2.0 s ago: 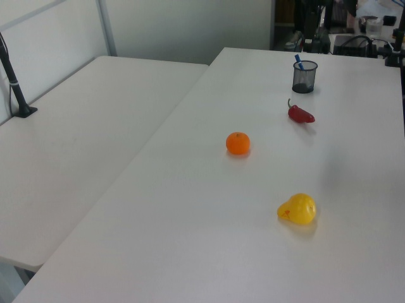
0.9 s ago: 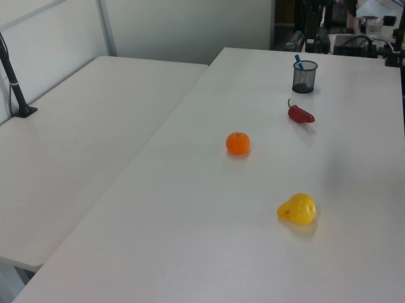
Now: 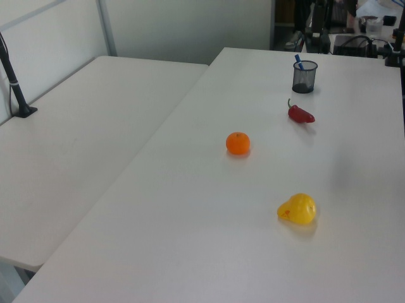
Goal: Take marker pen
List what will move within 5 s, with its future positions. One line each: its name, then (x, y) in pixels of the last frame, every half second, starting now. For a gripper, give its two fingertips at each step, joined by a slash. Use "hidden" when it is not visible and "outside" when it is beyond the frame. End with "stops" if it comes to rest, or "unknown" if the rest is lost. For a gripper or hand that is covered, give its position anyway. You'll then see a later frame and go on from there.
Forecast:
blue and white marker pen: (303, 72) (303, 72) (303, 72) (303, 72) (303, 72) (303, 72) (303, 72) (304, 71) (305, 70) (307, 52) (311, 24)
black two-finger gripper: (315, 44)/(316, 34) (305, 41)/(308, 31) (299, 39)/(304, 29) (295, 40)/(301, 31) (293, 46)/(300, 39) (292, 52)/(300, 45) (292, 57)/(300, 51) (294, 59)/(300, 54) (296, 59)/(299, 56) (298, 39)/(301, 36) (303, 10)/(306, 8)

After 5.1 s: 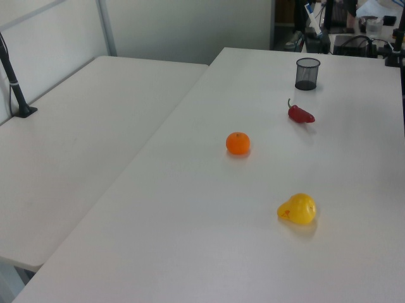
blue and white marker pen: (313, 18) (317, 40) (311, 80) (296, 121) (285, 143) (282, 149) (282, 153) stops
black two-finger gripper: (304, 4)/(307, 1) (303, 26)/(306, 23) (293, 68)/(295, 65) (277, 112)/(279, 108) (267, 136)/(269, 132) (263, 144)/(265, 140) (263, 152)/(265, 147) (265, 141)/(268, 133) (269, 119)/(273, 106) (299, 74)/(301, 60) (315, 55)/(316, 43)

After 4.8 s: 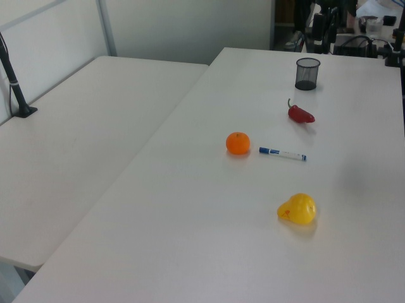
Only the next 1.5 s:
black two-finger gripper: (318, 52)/(320, 40) (311, 59)/(313, 47) (305, 53)/(307, 41) (301, 49)/(304, 38)

